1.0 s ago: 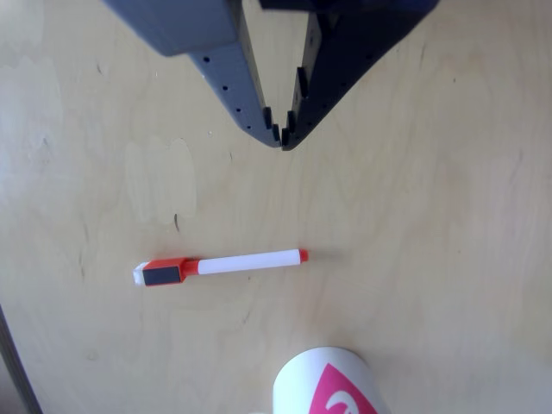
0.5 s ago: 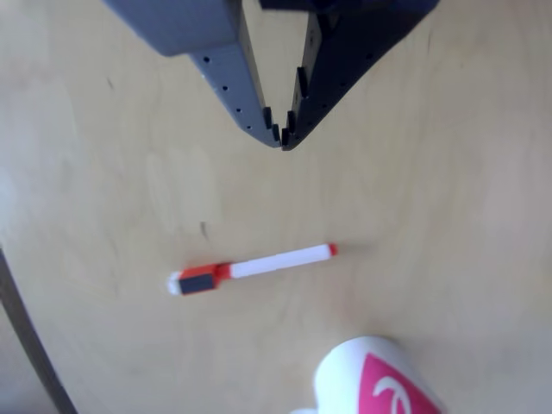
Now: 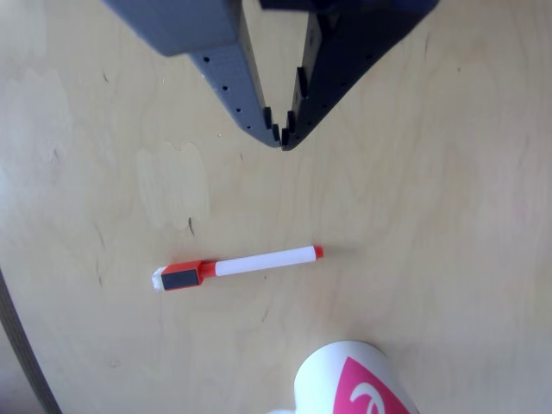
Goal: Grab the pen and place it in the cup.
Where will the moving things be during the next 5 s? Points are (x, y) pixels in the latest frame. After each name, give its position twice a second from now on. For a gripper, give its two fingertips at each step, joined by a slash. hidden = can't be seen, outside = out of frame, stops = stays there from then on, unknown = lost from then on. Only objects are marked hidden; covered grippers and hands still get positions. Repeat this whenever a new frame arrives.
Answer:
red and white marker pen: (235, 267) (235, 267) (235, 267) (240, 239) (246, 192) (246, 167) (239, 193) (249, 149) (252, 126) (251, 126) (241, 134)
grey and black gripper: (279, 147)/(285, 149) (279, 147)/(285, 149) (279, 147)/(285, 149) (279, 147)/(285, 149) (271, 148)/(285, 149) (253, 150)/(285, 149) (225, 153)/(285, 149) stops

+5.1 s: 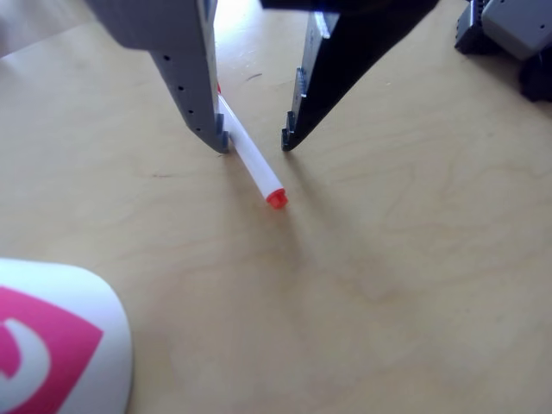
red and white marker pen: (239, 135) (272, 114) (272, 114) (272, 114) (272, 114) (272, 114) (272, 114) (272, 114) (269, 106) (261, 71) (274, 53)
grey and black gripper: (226, 153)/(285, 149) (262, 149)/(285, 149) (262, 149)/(285, 149) (262, 149)/(285, 149) (262, 149)/(285, 149) (262, 149)/(285, 149) (262, 149)/(285, 149) (262, 149)/(285, 149) (258, 150)/(285, 149) (240, 152)/(285, 149) (235, 153)/(285, 149)

